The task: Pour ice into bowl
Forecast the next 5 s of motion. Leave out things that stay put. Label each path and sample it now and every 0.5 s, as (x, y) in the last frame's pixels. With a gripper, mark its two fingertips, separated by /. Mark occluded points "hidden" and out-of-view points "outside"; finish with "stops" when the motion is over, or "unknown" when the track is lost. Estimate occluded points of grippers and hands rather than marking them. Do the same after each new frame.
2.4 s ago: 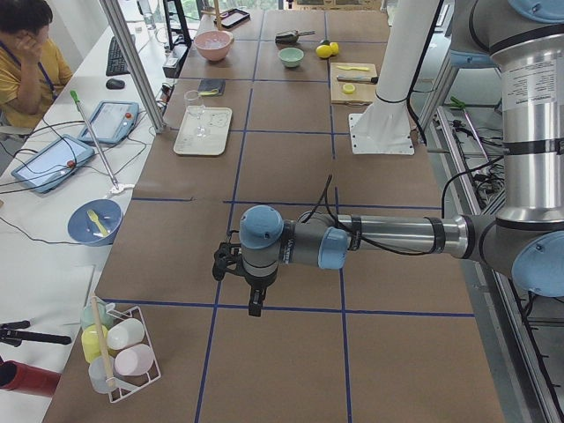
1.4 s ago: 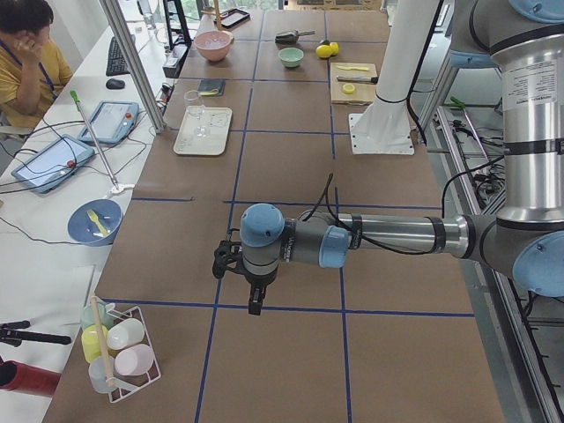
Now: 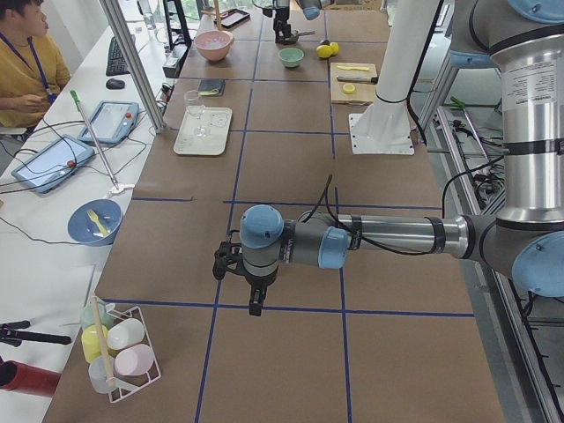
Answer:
green bowl: (291, 57) (291, 57) (285, 65) (278, 73) (274, 94) (274, 131) (276, 148) (279, 158) stops
robot's left gripper: (257, 309)/(264, 278) (257, 310)/(264, 278) (257, 310)/(264, 279) (257, 309)/(264, 278) (257, 309)/(264, 278) (257, 309)/(264, 278) (258, 310)/(264, 278) (257, 309)/(264, 278) (247, 300)/(257, 270) (227, 279)/(243, 252) (217, 247)/(236, 222)
robot's right gripper: (285, 44)/(278, 40) (288, 52)/(280, 47) (286, 55)/(285, 54) (275, 61)/(274, 61) (270, 86)/(270, 86) (273, 121)/(273, 121) (278, 146)/(278, 146) (273, 146)/(274, 137) (250, 97)/(249, 86) (239, 37)/(233, 29) (251, 6)/outside

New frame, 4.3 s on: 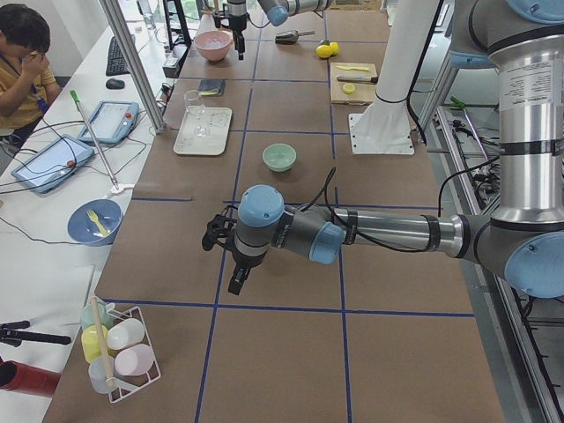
robot's left gripper: (236, 289)/(249, 260) (215, 260)/(235, 236) (229, 234)/(247, 209) (256, 228)/(265, 205) (276, 244)/(279, 221) (276, 254)/(276, 232) (268, 254)/(270, 233) (263, 252)/(268, 233) (257, 257)/(261, 237) (252, 256)/(256, 237) (251, 256)/(255, 237)
robot's right gripper: (241, 60)/(238, 51) (242, 15)/(236, 8) (260, 1)/outside (266, 0)/outside stops

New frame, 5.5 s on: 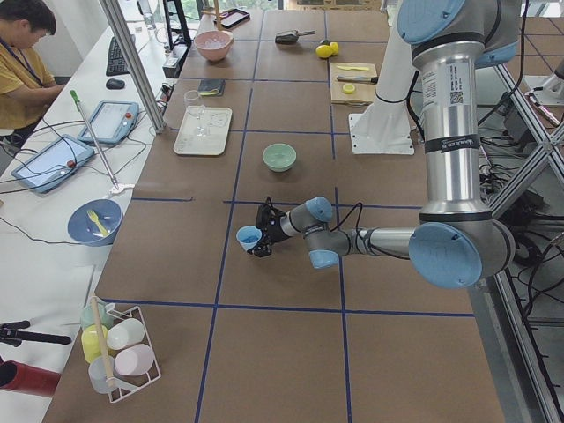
light blue cup: (249, 239) (246, 216) (244, 197) (241, 178) (242, 165) (247, 162) (252, 158) (257, 155) (261, 151) (264, 149) (266, 148)
robot's left gripper: (249, 252)/(252, 236) (244, 230)/(249, 216) (237, 191)/(247, 182) (234, 174)/(244, 166) (229, 174)/(241, 171) (235, 169)/(246, 171) (246, 159)/(255, 165) (248, 146)/(256, 155) (254, 143)/(260, 156) stops
robot's right gripper: outside outside (271, 1)/outside (273, 1)/outside (279, 2)/outside (284, 4)/outside stops

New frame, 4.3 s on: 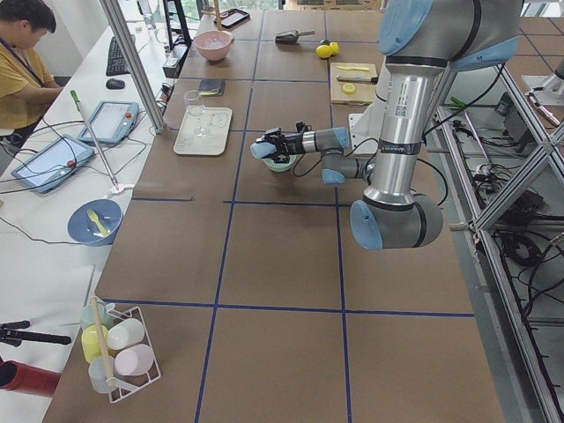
light blue cup: (264, 149) (265, 149) (267, 148) (269, 148) (270, 147) (271, 144) (271, 137) (272, 129) (273, 121) (268, 135) (263, 173)
robot's left gripper: (256, 143)/(262, 157) (257, 143)/(261, 158) (260, 142)/(263, 158) (264, 141)/(266, 157) (265, 140)/(267, 156) (265, 137)/(267, 154) (264, 131)/(267, 147) (264, 132)/(271, 139) (264, 129)/(272, 123) (260, 140)/(268, 131) (246, 188)/(254, 177)

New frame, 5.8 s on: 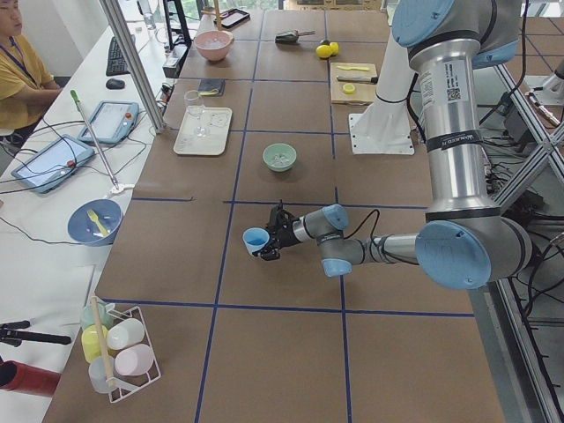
robot's left gripper: (253, 253)/(256, 238) (257, 256)/(259, 240) (260, 255)/(263, 240) (262, 256)/(267, 235) (253, 250)/(261, 230) (233, 248)/(246, 229) (212, 253)/(232, 238) (233, 301)/(248, 274) (267, 317)/(273, 284) (270, 315)/(275, 282) (266, 312)/(273, 280)
robot's right gripper: outside outside outside outside outside outside outside outside (273, 13)/(270, 7) (279, 43)/(271, 37) (284, 79)/(277, 74)

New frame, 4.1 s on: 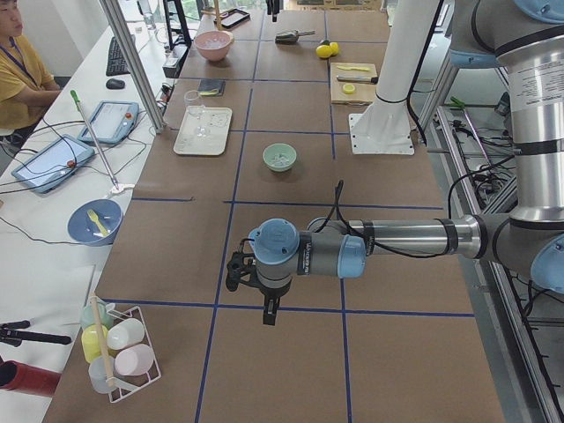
green bowl: (279, 158) (279, 158) (279, 158) (279, 158) (279, 158) (279, 158) (278, 154) (273, 124) (272, 86) (277, 64) (284, 56)
robot's left gripper: (270, 317)/(276, 284) (268, 314)/(275, 281) (266, 311)/(273, 279) (265, 310)/(272, 278) (265, 310)/(272, 278) (264, 310)/(271, 278) (264, 310)/(271, 278) (264, 310)/(271, 278) (264, 310)/(271, 278) (264, 307)/(272, 275) (264, 306)/(272, 274)
robot's right gripper: (274, 20)/(269, 14) (281, 53)/(273, 48) (285, 91)/(278, 85) (284, 131)/(281, 121) (281, 147)/(280, 135) (281, 149)/(281, 144) (281, 147)/(281, 146) (269, 122)/(269, 122) (273, 78)/(273, 77) (274, 53)/(274, 52) (283, 48)/(282, 48)

